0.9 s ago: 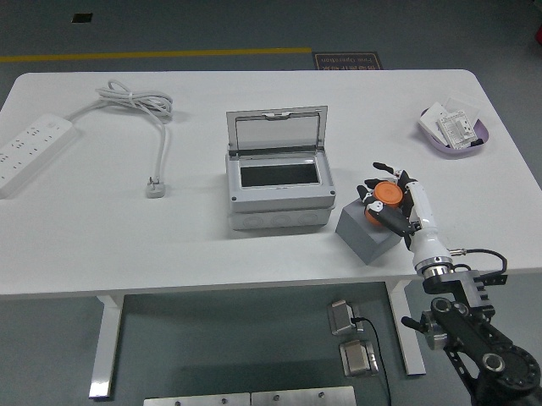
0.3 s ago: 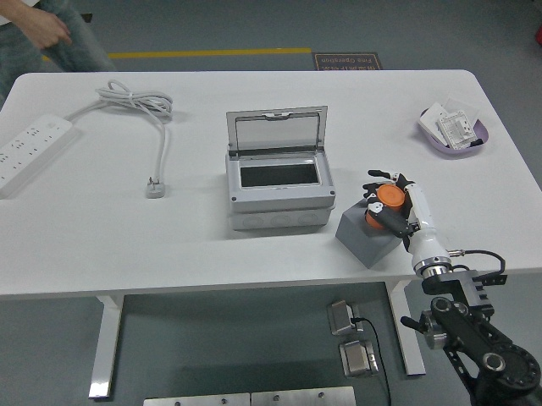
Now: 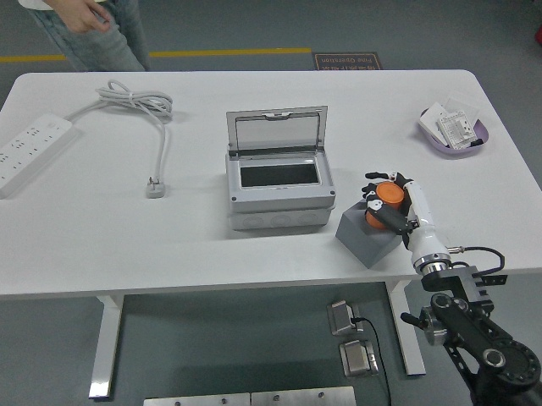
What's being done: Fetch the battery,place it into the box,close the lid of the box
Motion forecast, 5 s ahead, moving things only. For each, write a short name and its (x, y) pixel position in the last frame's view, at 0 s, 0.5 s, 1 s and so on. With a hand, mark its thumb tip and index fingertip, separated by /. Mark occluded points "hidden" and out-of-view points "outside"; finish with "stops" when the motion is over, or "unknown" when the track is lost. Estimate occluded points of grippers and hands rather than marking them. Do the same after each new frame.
orange cylindrical battery: (384, 205) (392, 194) (392, 159) (352, 145) (316, 145) (298, 154) (294, 157) (284, 171) (281, 176) stops
white and black robot hand: (365, 190)/(366, 176) (373, 178)/(372, 164) (370, 150)/(367, 133) (331, 145)/(326, 131) (298, 150)/(292, 137) (278, 158)/(272, 145) (272, 161)/(265, 144) (262, 161)/(264, 128) (257, 157)/(262, 117) (257, 131)/(263, 89) (274, 121)/(280, 83)
human hand on the left: (111, 19)/(106, 30) (206, 77)/(206, 95) (251, 115)/(254, 135) (252, 116)/(254, 141) stops
human hand on the right: outside (291, 37)/(296, 47) (281, 113)/(279, 130) (279, 111)/(282, 138) stops

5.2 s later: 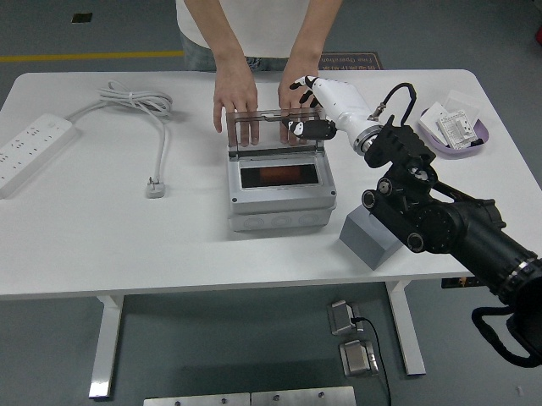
transparent hinged box lid: (277, 130) (276, 137) (278, 155) (279, 169) stops
white and black robot hand: (284, 122)/(290, 87) (258, 147)/(270, 106) (244, 179)/(252, 136) (249, 189)/(257, 147) (330, 152)/(346, 119) (417, 105)/(434, 84) (428, 61)/(421, 38) (473, 58)/(482, 43) (473, 74)/(497, 58) outside outside
human hand on the left: (256, 117)/(255, 143) (256, 117)/(255, 143) (256, 113)/(256, 140) (238, 73)/(233, 100) outside outside outside outside outside outside outside

